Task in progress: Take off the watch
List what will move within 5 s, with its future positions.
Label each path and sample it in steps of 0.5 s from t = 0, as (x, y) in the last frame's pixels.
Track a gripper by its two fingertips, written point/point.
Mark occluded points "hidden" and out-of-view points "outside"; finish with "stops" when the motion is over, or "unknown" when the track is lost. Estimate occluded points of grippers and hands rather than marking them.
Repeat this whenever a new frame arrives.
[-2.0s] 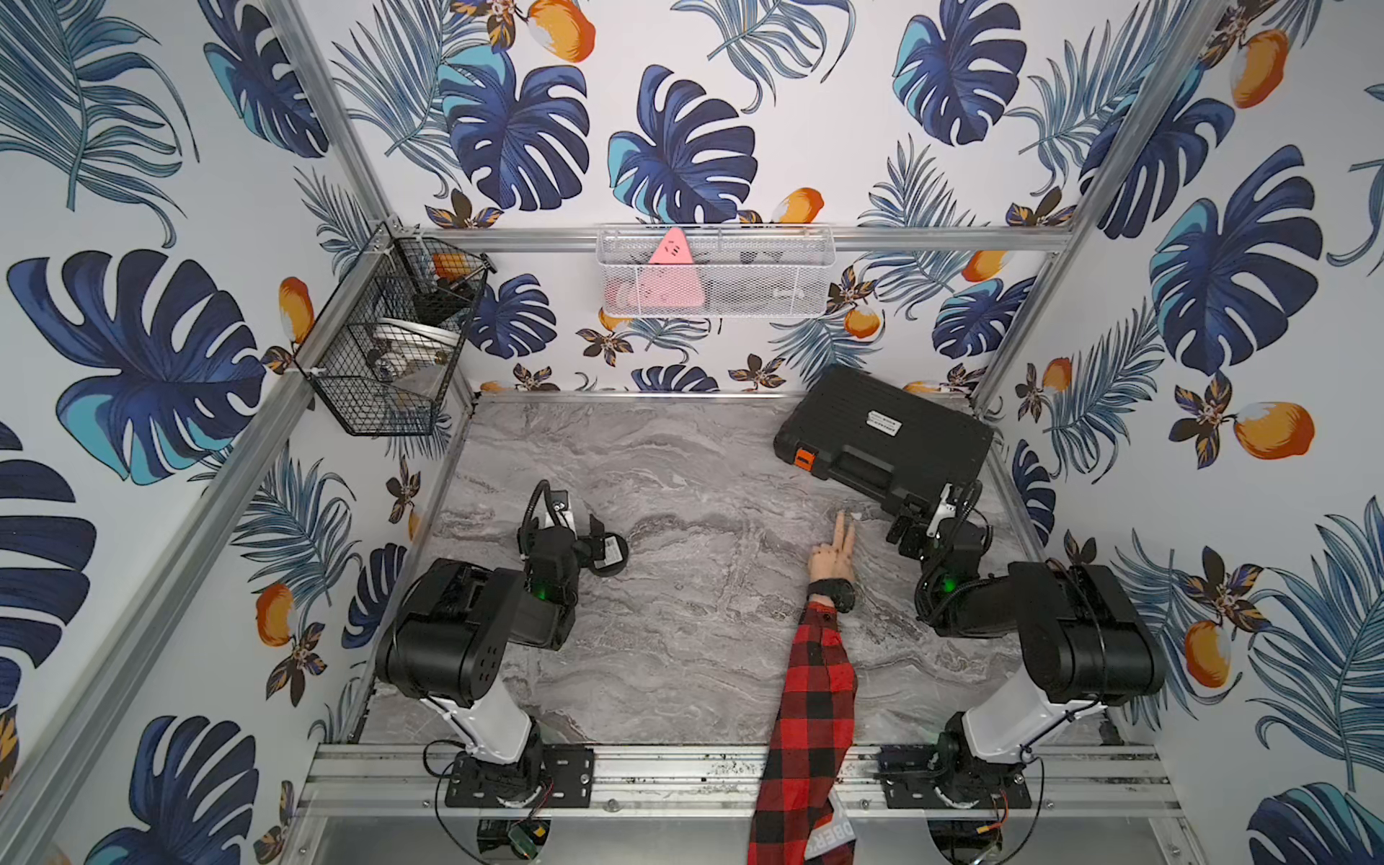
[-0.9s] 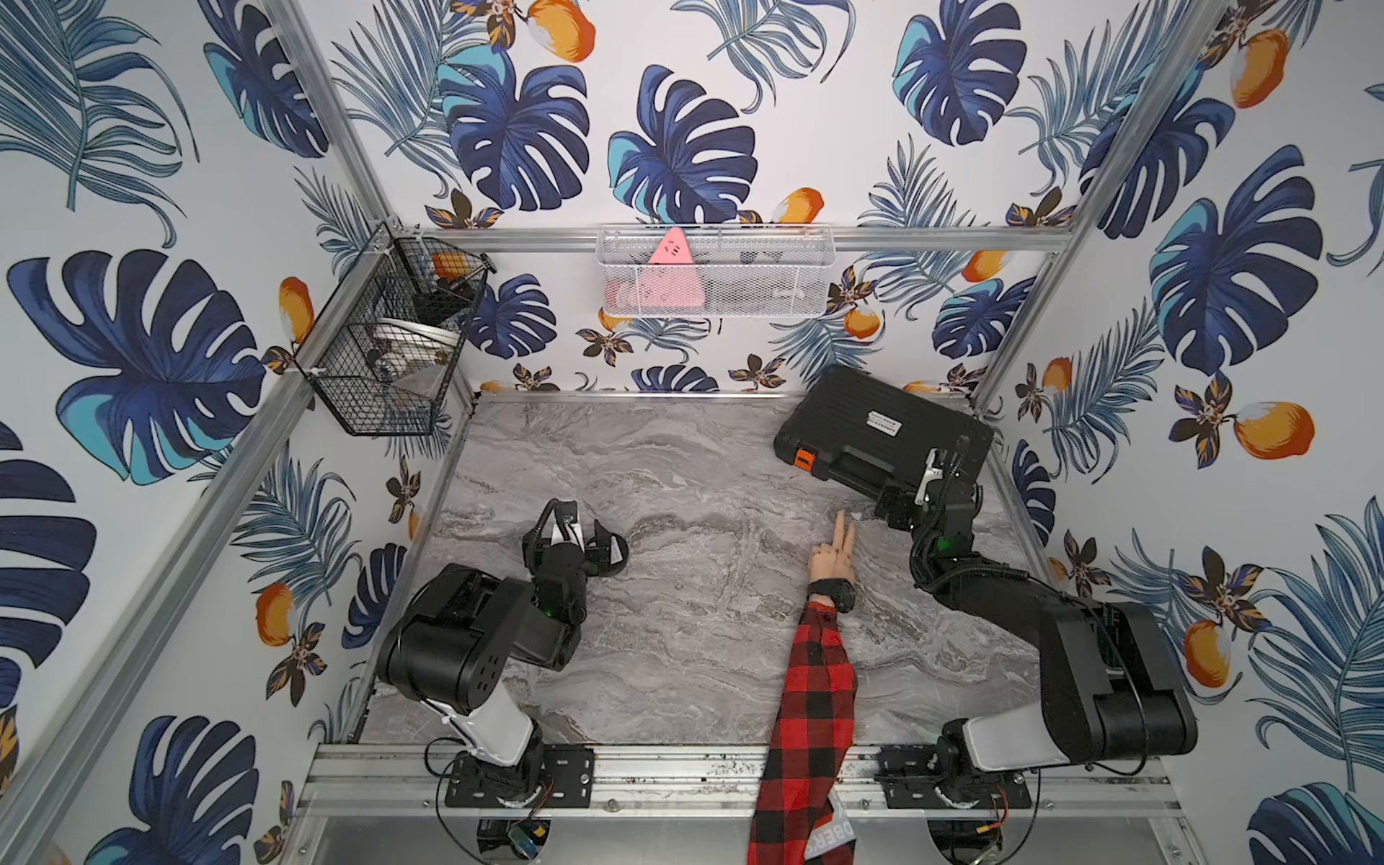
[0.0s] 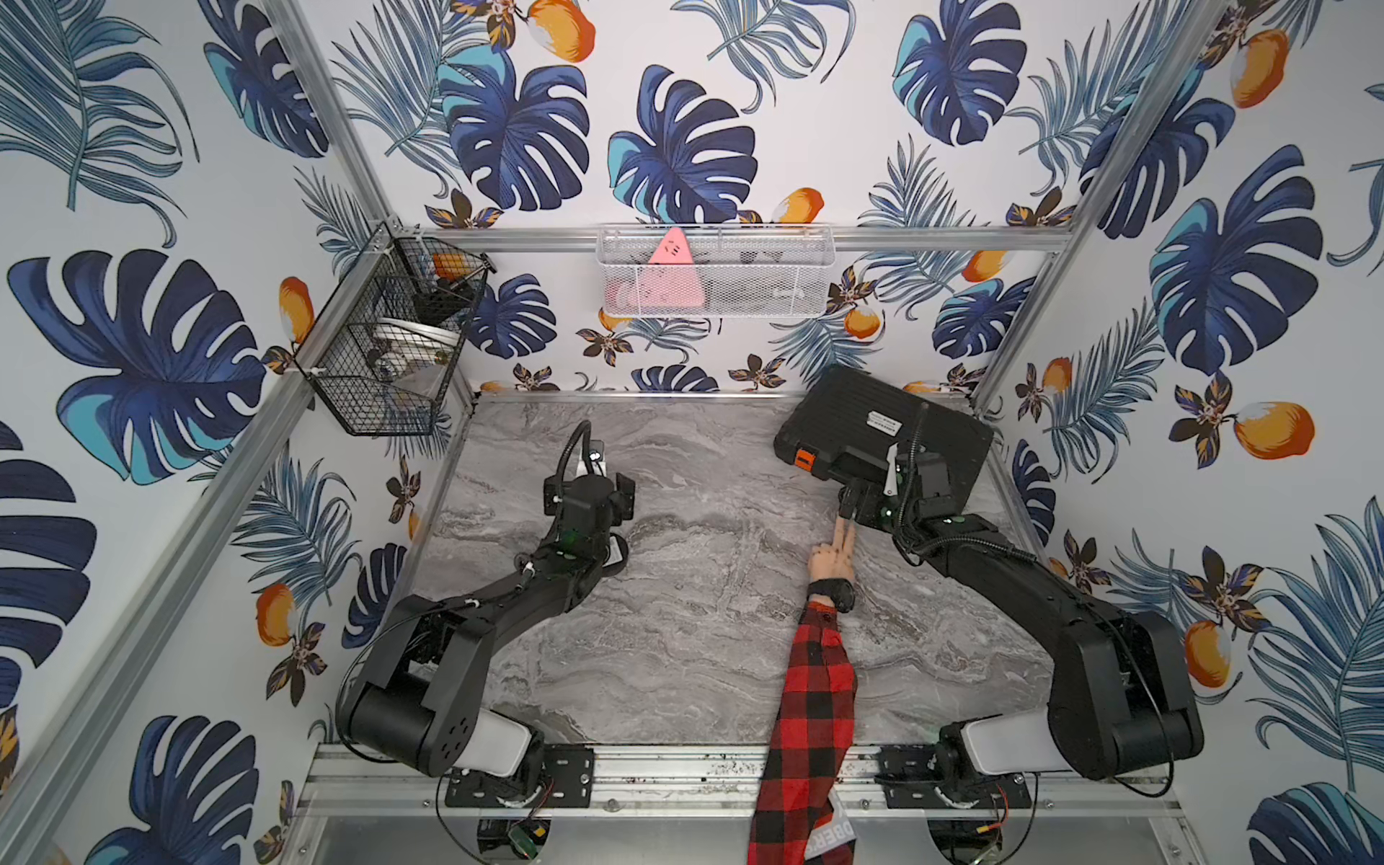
black wristwatch: (833, 593) (833, 593) (833, 593) hidden hidden hidden hidden (796, 567) (798, 567) (803, 570) (810, 580)
robot's left gripper: (562, 474)/(617, 475) (621, 484)/(674, 480) (741, 564)/(795, 582) (799, 618)/(850, 642) (800, 621)/(841, 640) (788, 624)/(811, 635) (773, 598)/(795, 603) (781, 598)/(802, 602) (785, 599)/(806, 603) (774, 588)/(808, 595) (753, 578)/(792, 587)
robot's right gripper: (841, 493)/(887, 507) (835, 514)/(877, 531) (861, 521)/(903, 544) (860, 517)/(900, 541) (859, 518)/(899, 543) (852, 519)/(886, 547) (822, 530)/(840, 559) (790, 530)/(807, 553) (788, 531)/(799, 547) (797, 540)/(805, 548) (800, 557)/(814, 563)

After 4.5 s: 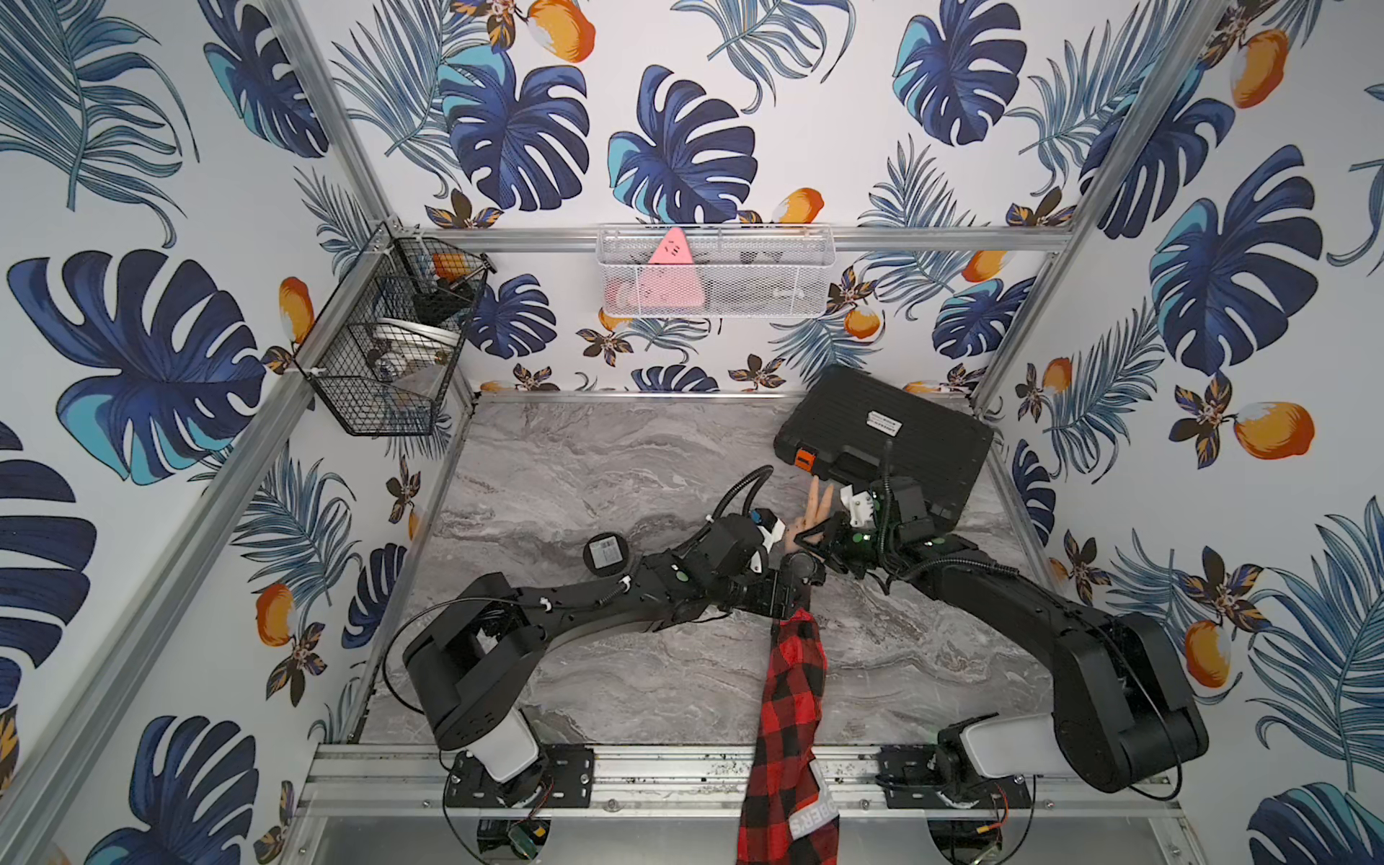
black wristwatch: (802, 569) (809, 582) (820, 560) (824, 562) (826, 612) (811, 603) (807, 603) (807, 603) (807, 603) (797, 601) (786, 598)
robot's left gripper: (775, 590)/(809, 597) (752, 577)/(791, 586) (766, 592)/(805, 596) (728, 578)/(770, 583) (661, 540)/(707, 548) (602, 528)/(651, 540) (603, 531)/(652, 543) (654, 542)/(699, 548) (752, 569)/(795, 573) (781, 583)/(815, 584) (790, 577)/(804, 577)
robot's right gripper: (796, 539)/(803, 546) (800, 555)/(814, 562) (802, 567)/(816, 574) (815, 569)/(831, 574) (825, 579)/(841, 580) (807, 582)/(827, 577) (785, 567)/(824, 562) (830, 549)/(871, 565) (857, 549)/(895, 569) stops

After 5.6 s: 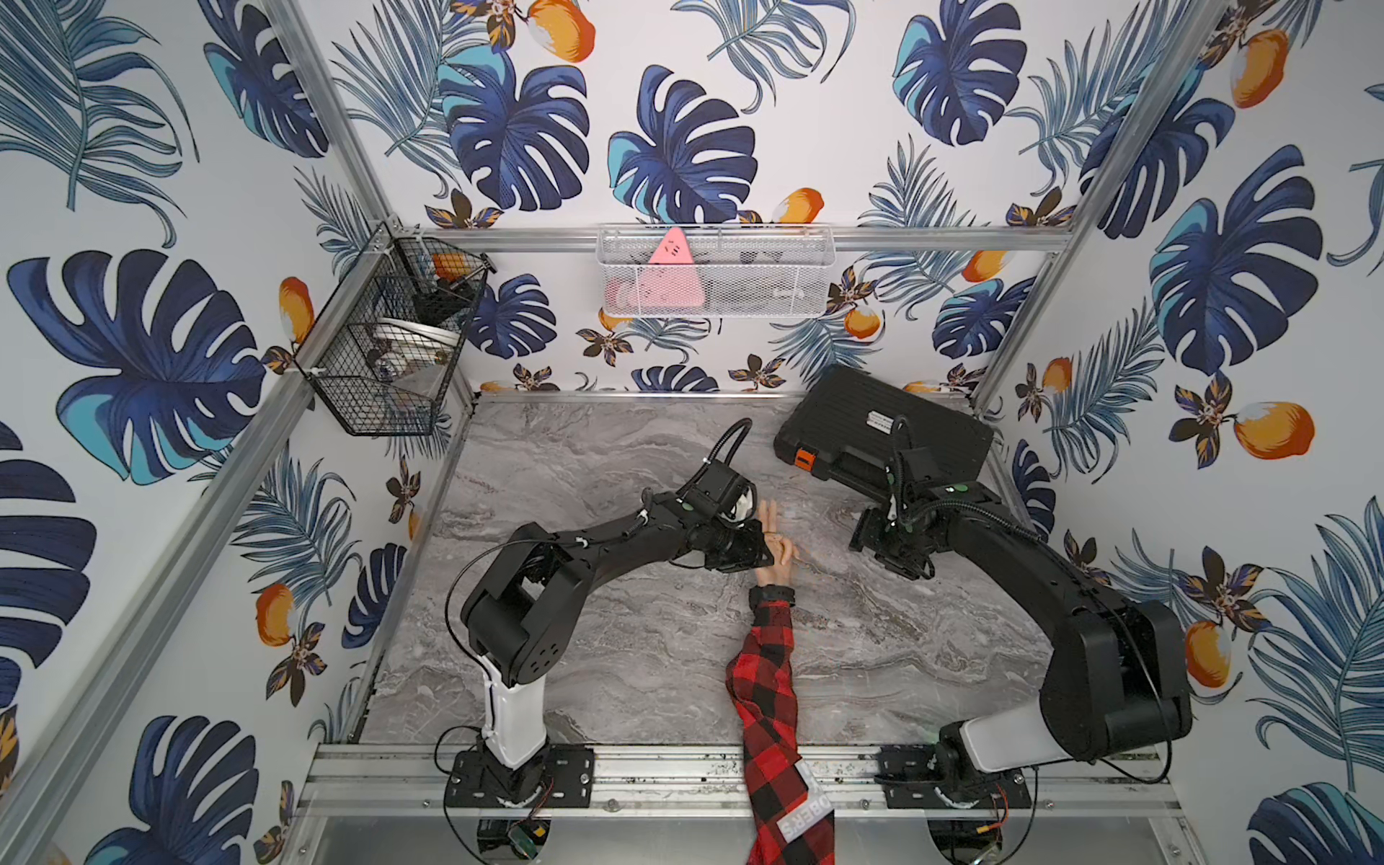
black wristwatch: (772, 595) (760, 593) (749, 592) stops
robot's left gripper: (761, 564)/(773, 561) (747, 570)/(758, 569) (729, 550)/(755, 550) (708, 566)/(731, 566) (678, 570)/(700, 567) (679, 570)/(701, 566) (676, 574)/(699, 570) (677, 574)/(699, 569) (682, 575)/(705, 571) (700, 594)/(723, 587) (714, 602)/(734, 592)
robot's right gripper: (851, 547)/(885, 565) (835, 548)/(870, 565) (807, 547)/(844, 559) (764, 566)/(790, 553) (736, 588)/(748, 568) (727, 593)/(733, 575) (726, 598)/(730, 581) (733, 594)/(738, 575) (731, 595)/(735, 581) stops

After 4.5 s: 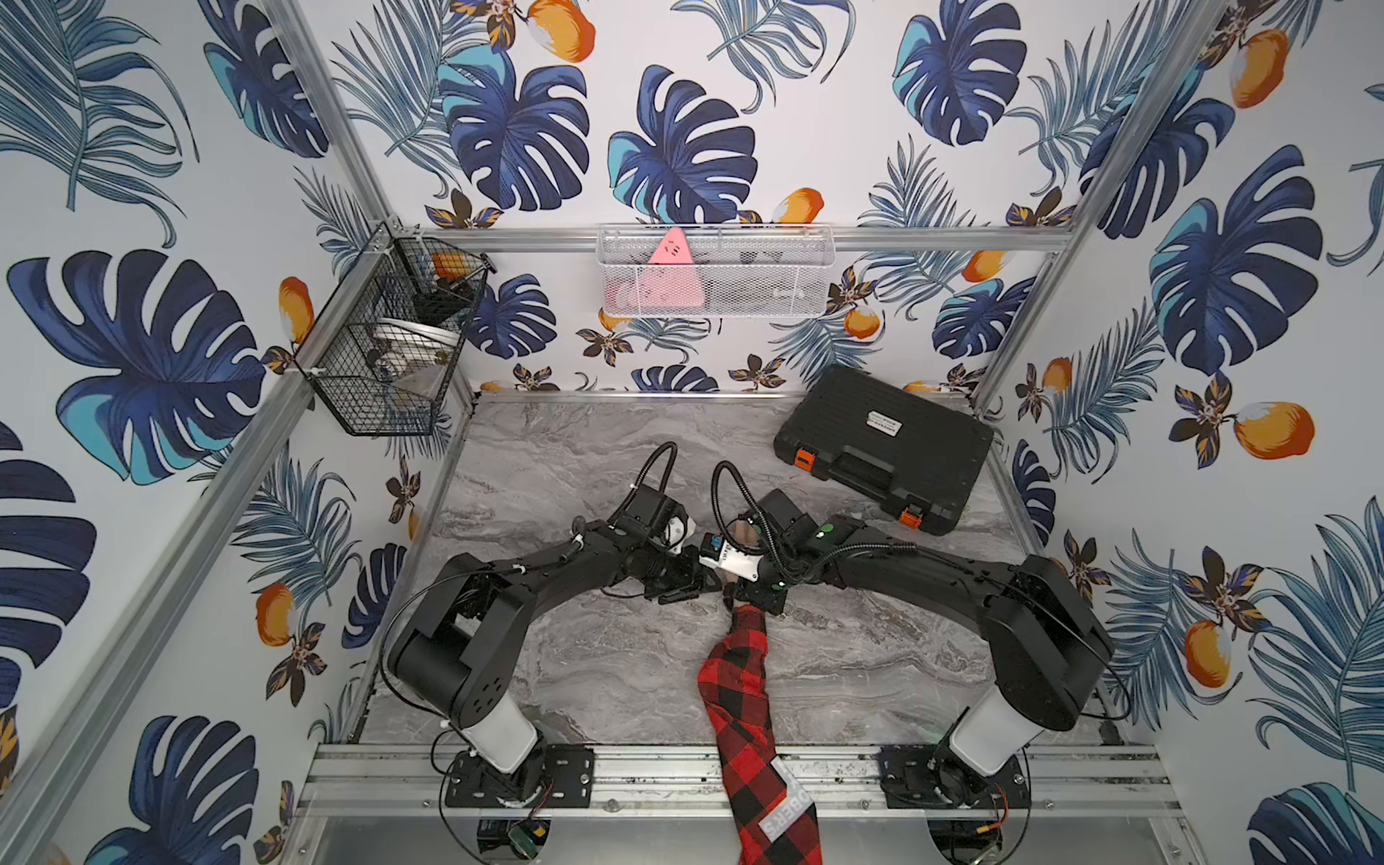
robot's left gripper: (700, 594)/(723, 587) (714, 602)/(734, 592) (708, 601)/(727, 594) (697, 609)/(718, 602) (690, 596)/(713, 590) (655, 568)/(679, 562) (621, 558)/(645, 550) (620, 558)/(645, 550) (619, 558)/(644, 550) (632, 560)/(655, 553) (690, 574)/(712, 569)
robot's right gripper: (736, 597)/(739, 587) (736, 598)/(739, 587) (737, 599)/(740, 588) (735, 597)/(738, 586) (727, 579)/(741, 553) (720, 550)/(751, 537) (707, 582)/(750, 560) (719, 586)/(756, 567) (742, 576)/(756, 569) (735, 572)/(737, 571) (741, 570)/(743, 570)

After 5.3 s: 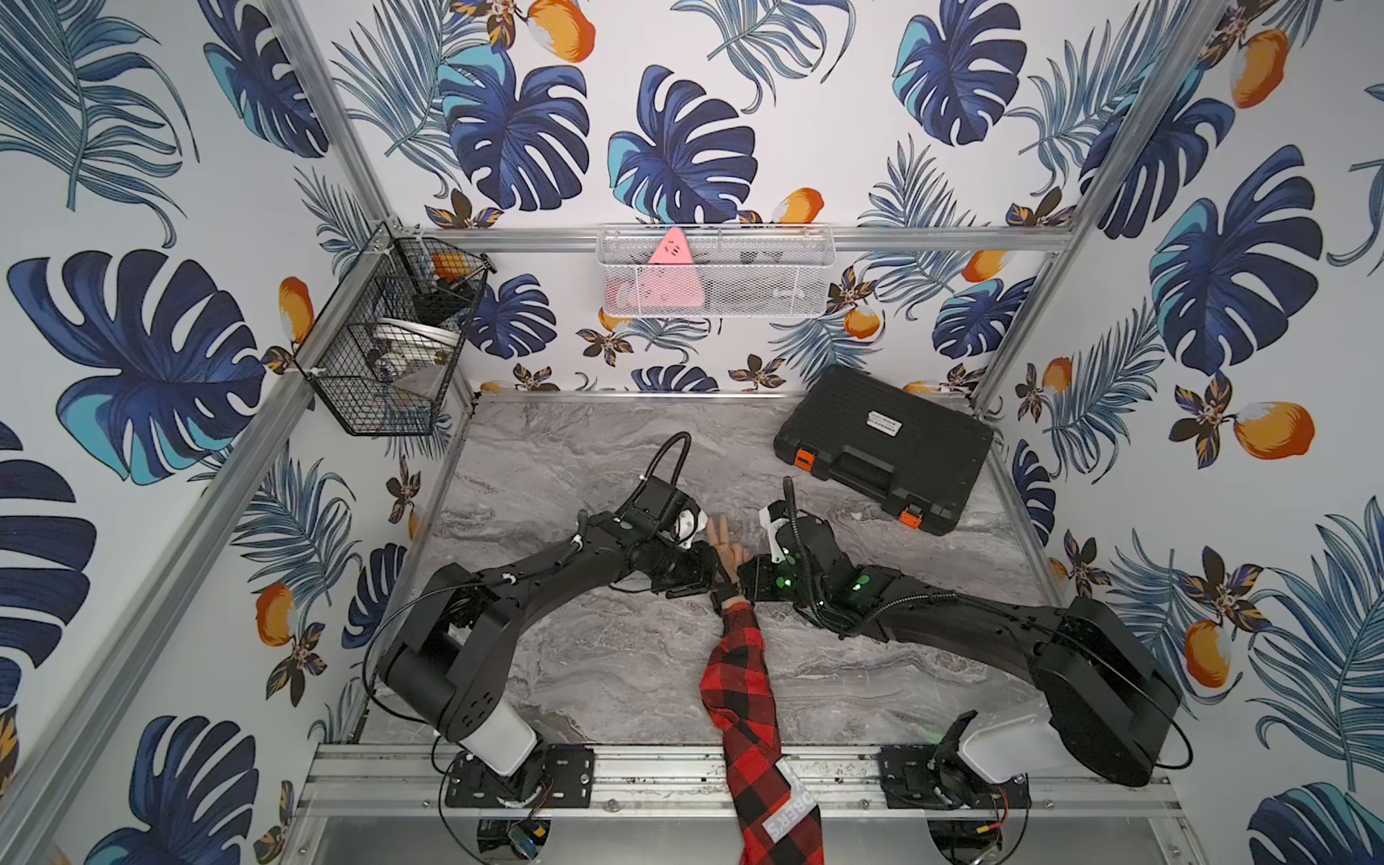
robot's left gripper: (708, 590)/(731, 585) (714, 600)/(736, 596) (714, 604)/(736, 601) (713, 605)/(733, 602) (700, 599)/(723, 595) (728, 588)/(756, 587) (733, 592)/(764, 589) (731, 592)/(757, 590) (729, 589)/(753, 587) (721, 584)/(738, 583) (711, 576)/(725, 575)
robot's right gripper: (739, 571)/(740, 571) (745, 570)/(746, 571) (758, 572)/(759, 572) stops

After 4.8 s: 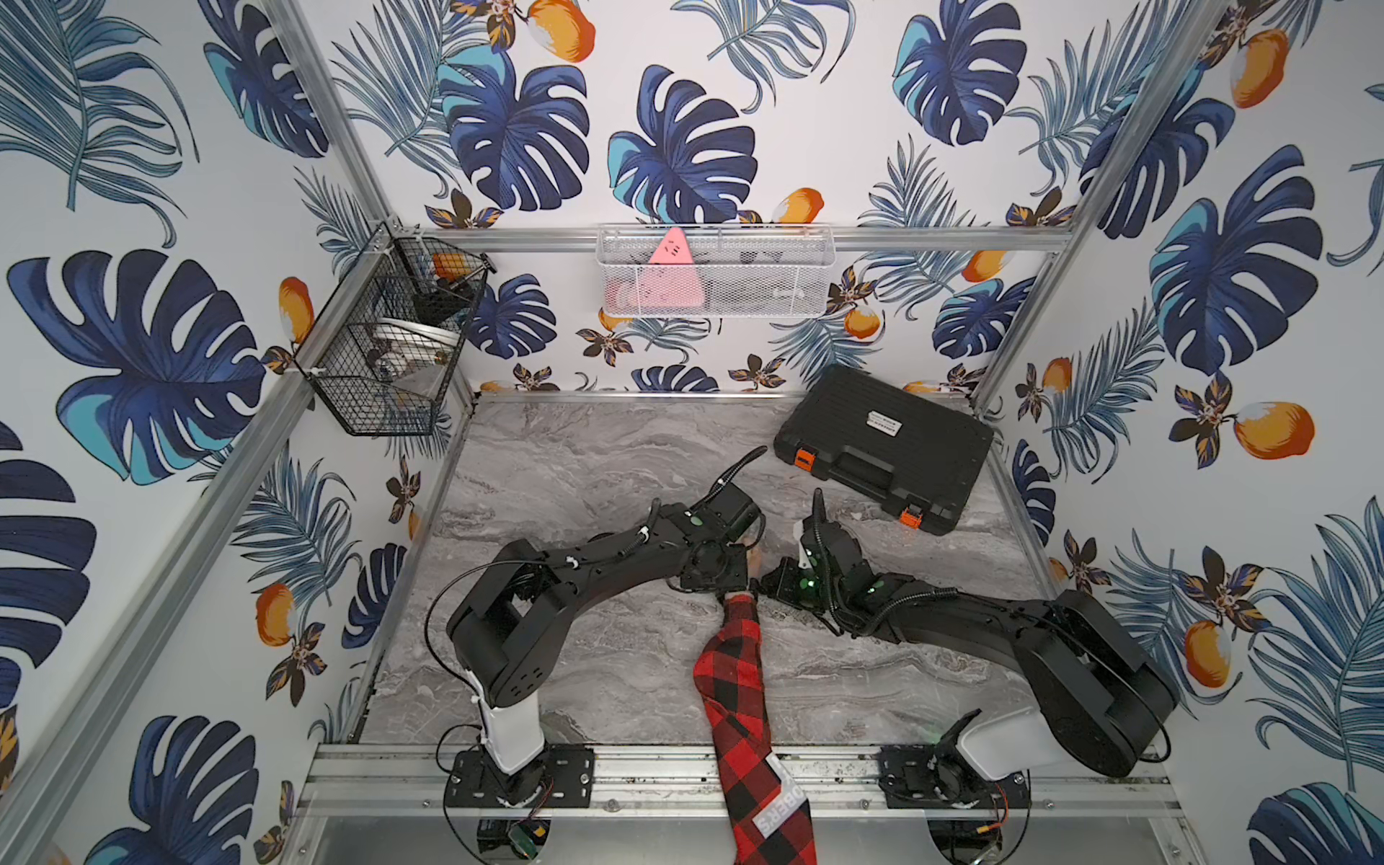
robot's left gripper: (720, 581)/(732, 580) (696, 559)/(711, 558) (670, 576)/(686, 575) (661, 586)/(676, 584) (673, 588)/(687, 585) (687, 591)/(701, 589) (695, 594)/(707, 592) (698, 595)/(709, 593) (696, 595)/(708, 593) (686, 577)/(702, 576) (689, 543)/(713, 554)
robot's right gripper: (763, 581)/(764, 582) (757, 565)/(766, 568) (731, 557)/(749, 562) (702, 582)/(725, 588) (727, 552)/(750, 562) (734, 570)/(759, 587) (726, 569)/(747, 589) (720, 563)/(736, 585) (715, 554)/(727, 576) (729, 538)/(743, 558) (758, 531)/(777, 551)

